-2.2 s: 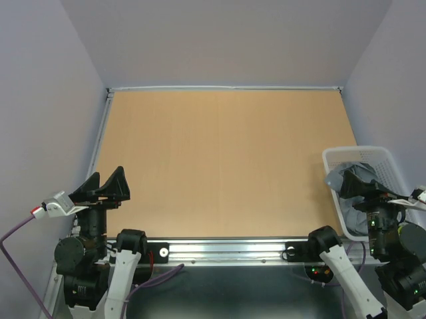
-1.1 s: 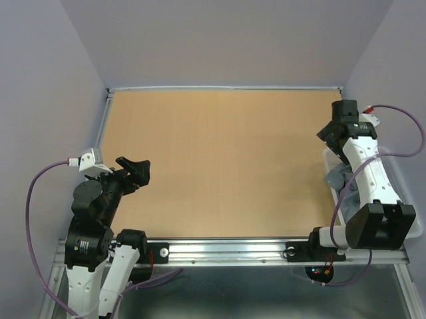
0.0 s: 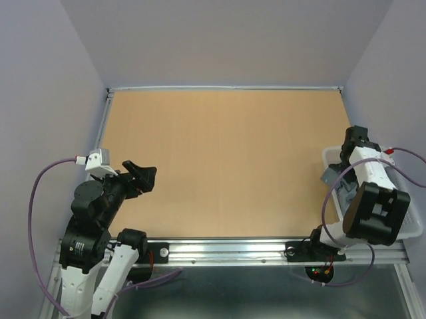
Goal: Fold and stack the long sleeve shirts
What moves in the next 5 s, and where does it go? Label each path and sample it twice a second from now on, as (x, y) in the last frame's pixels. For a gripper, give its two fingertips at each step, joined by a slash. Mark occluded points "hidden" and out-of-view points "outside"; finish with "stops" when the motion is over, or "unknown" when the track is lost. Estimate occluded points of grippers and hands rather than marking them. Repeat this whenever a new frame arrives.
grey long sleeve shirt: (357, 193) (359, 106) (243, 100) (203, 140) (203, 140) (205, 134) (209, 119) (213, 110) (215, 124) (216, 132) (216, 132)
robot's left gripper: (135, 172)/(156, 167) (143, 167)/(164, 163) (143, 163)/(164, 160) (150, 151)/(171, 144) (178, 151)/(195, 141) (185, 153)/(197, 145) (188, 138)/(188, 138) (165, 98)/(167, 97) (154, 129)/(170, 122) (157, 146)/(170, 138) (158, 154)/(168, 145)
robot's right gripper: (352, 181)/(352, 181) (363, 78)/(363, 78) (207, 101)/(225, 99) (232, 116)/(252, 115) (259, 123)/(270, 132) (240, 130)/(248, 138) (242, 125)/(242, 125) (277, 71)/(278, 71) (273, 116)/(289, 120) (267, 140)/(281, 146) (266, 146)/(278, 152)

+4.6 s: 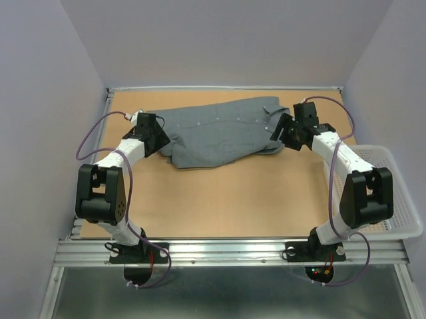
grey long sleeve shirt: (216, 132) (216, 132) (216, 132) (211, 134) (208, 136) (206, 135) (204, 134) (231, 123) (254, 113) (253, 121) (246, 134)
robot's left gripper: (154, 150)/(166, 142) (159, 156)/(168, 147) (162, 149)/(162, 149) (133, 124)/(145, 118) (129, 145)/(149, 137) (145, 152)/(164, 145) (158, 157)/(175, 151) (180, 150)/(196, 146) (236, 111)/(251, 109) (152, 127)/(167, 117) (155, 140)/(172, 133)
robot's right gripper: (270, 139)/(283, 145) (266, 148)/(277, 154) (265, 150)/(275, 156) (268, 144)/(280, 150) (283, 135)/(295, 144) (275, 131)/(286, 143) (259, 129)/(264, 134) (272, 120)/(272, 120) (281, 29)/(281, 29) (171, 145)/(180, 139) (223, 113)/(240, 109)

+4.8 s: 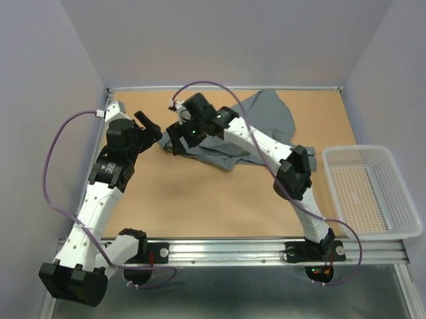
grey long sleeve shirt: (246, 134) (246, 134) (246, 134) (246, 134) (244, 134) (230, 129) (230, 129) (230, 129) (228, 148) (226, 166) (223, 166)
robot's left gripper: (142, 137)/(159, 127) (191, 135)/(209, 138) (216, 137)/(227, 148) (222, 147)/(226, 152) (223, 149)/(223, 149) (173, 71)/(180, 71) (163, 112)/(179, 108) (162, 130)/(177, 125) (158, 134)/(171, 129) (155, 132)/(169, 125) (165, 127)/(181, 122)
robot's right gripper: (175, 153)/(188, 143) (268, 130)/(286, 133) (275, 129)/(295, 134) (275, 132)/(296, 137) (276, 131)/(296, 136) (274, 134)/(294, 138) (257, 153)/(276, 154) (237, 160)/(253, 153) (244, 158)/(244, 158) (235, 208)/(241, 201) (259, 169)/(273, 168)

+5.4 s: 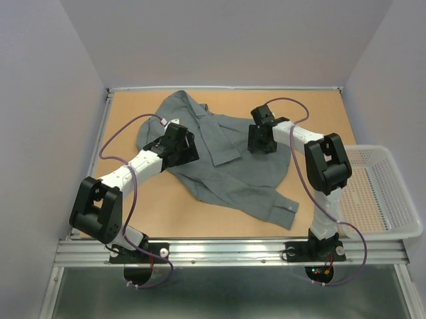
grey long sleeve shirt: (222, 158) (225, 145) (225, 145) (225, 145) (225, 144) (224, 142) (223, 143) (221, 150) (218, 151) (212, 153) (205, 156)
robot's left gripper: (181, 161)/(197, 156) (197, 163)/(208, 155) (203, 169)/(212, 161) (203, 171)/(210, 164) (206, 170)/(206, 170) (199, 157)/(199, 157) (179, 192)/(179, 192) (161, 200)/(182, 197) (182, 157)/(197, 151) (159, 154)/(171, 145) (151, 158)/(164, 149)
robot's right gripper: (253, 150)/(267, 151) (254, 131)/(268, 134) (253, 131)/(268, 134) (253, 131)/(268, 134) (253, 131)/(268, 134) (258, 125)/(272, 129) (269, 117)/(283, 122) (271, 117)/(285, 122) (281, 133)/(295, 140) (279, 153)/(292, 161) (265, 164)/(268, 165)

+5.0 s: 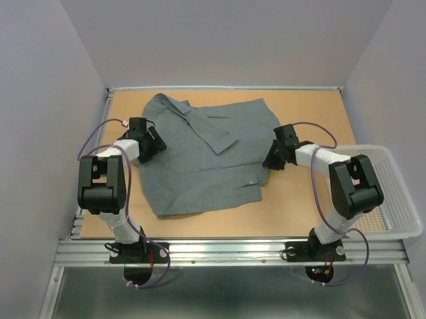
grey long sleeve shirt: (205, 156) (198, 156) (200, 157) (202, 158) (202, 158) (202, 158) (205, 160) (208, 161) (208, 161) (209, 164) (212, 170)
robot's left gripper: (151, 158)/(164, 149) (145, 164)/(159, 155) (142, 163)/(156, 154) (147, 163)/(162, 155) (147, 168)/(162, 160) (146, 171)/(161, 163) (146, 172)/(161, 165) (149, 169)/(166, 163) (156, 179)/(173, 173) (155, 181)/(171, 173) (152, 161)/(169, 155)
robot's right gripper: (265, 164)/(268, 165) (253, 147)/(259, 147) (274, 141)/(286, 146) (274, 165)/(283, 172) (266, 171)/(277, 177) (268, 170)/(272, 171) (288, 177)/(288, 177) (284, 166)/(298, 170) (242, 179)/(256, 178) (240, 188)/(252, 186) (253, 178)/(266, 176)

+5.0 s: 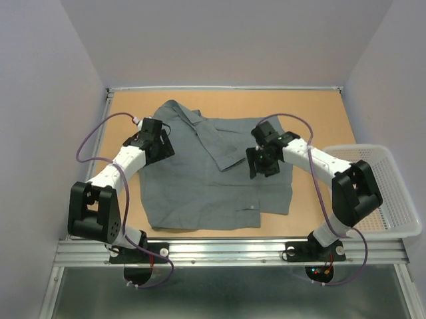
grey long sleeve shirt: (212, 170) (212, 170) (212, 184) (212, 184) (212, 184) (212, 183) (212, 183) (212, 183) (212, 181) (212, 179) (212, 177)
robot's left gripper: (152, 161)/(169, 155) (160, 159)/(176, 153) (155, 175)/(172, 169) (160, 154)/(176, 148) (161, 161)/(178, 155) (160, 159)/(177, 152) (157, 155)/(174, 149) (159, 164)/(176, 157) (160, 167)/(176, 160) (159, 165)/(176, 158) (161, 169)/(177, 162)
robot's right gripper: (253, 178)/(266, 176) (261, 158)/(274, 159) (268, 173)/(281, 175) (270, 124)/(280, 125) (270, 132)/(275, 132) (272, 124)/(280, 125) (238, 149)/(247, 149) (237, 167)/(246, 168) (234, 149)/(234, 149) (238, 71)/(255, 74) (251, 141)/(269, 142)

